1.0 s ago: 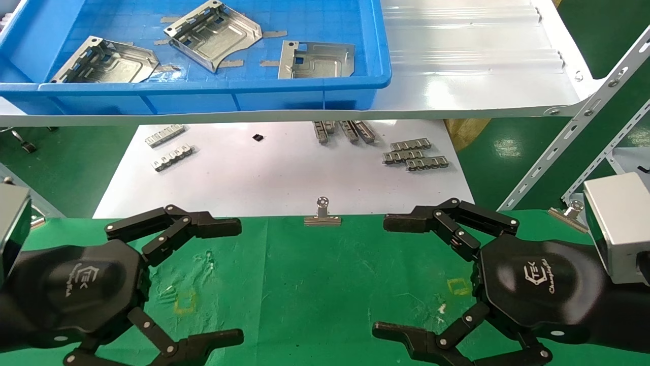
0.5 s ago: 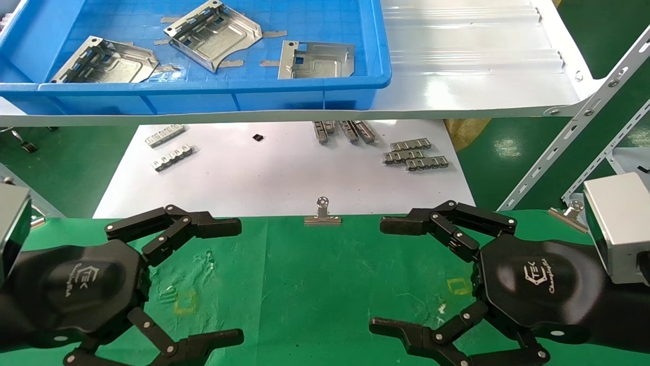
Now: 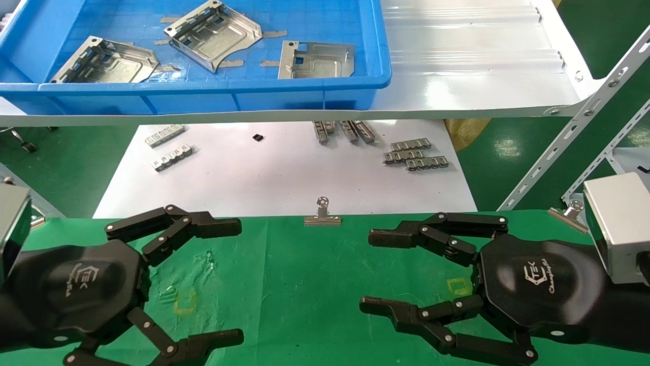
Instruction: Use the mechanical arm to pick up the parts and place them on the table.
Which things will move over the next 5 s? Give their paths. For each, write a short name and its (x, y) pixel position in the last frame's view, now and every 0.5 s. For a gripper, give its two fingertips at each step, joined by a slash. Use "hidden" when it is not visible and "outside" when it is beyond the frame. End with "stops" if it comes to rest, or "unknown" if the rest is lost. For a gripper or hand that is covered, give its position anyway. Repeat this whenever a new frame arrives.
silver metal bracket: (212, 35) (212, 35) (212, 35) (212, 35) (212, 34) (211, 33) (209, 22) (190, 1) (235, 69) (223, 197) (190, 280)
robot's left gripper: (244, 316)/(240, 228) (244, 316)/(240, 228) (256, 164)/(237, 100) outside outside (215, 8)/outside (207, 2)/outside outside (272, 29)/(270, 23) (255, 159)/(255, 153) (220, 240)/(221, 235)
robot's right gripper: (407, 300)/(407, 241) (400, 280)/(400, 256) (399, 270)/(399, 265) (399, 269)/(399, 265) (399, 270)/(399, 264) (400, 281)/(401, 255) (408, 301)/(408, 240) (415, 313)/(415, 232) stops

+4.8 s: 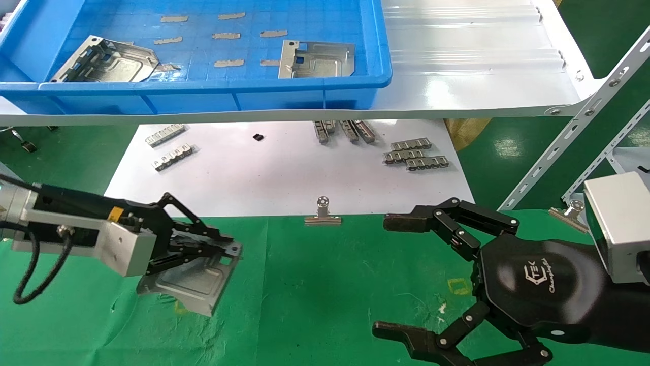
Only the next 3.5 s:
silver metal bracket: (194, 274) (184, 289) (186, 299) stops
robot's left gripper: (231, 224)/(233, 219) (214, 257)/(215, 252) (211, 273)/(212, 266) (208, 262)/(206, 243) (198, 248)/(185, 217) (207, 243)/(191, 204) (218, 237)/(203, 192) (229, 247)/(216, 191)

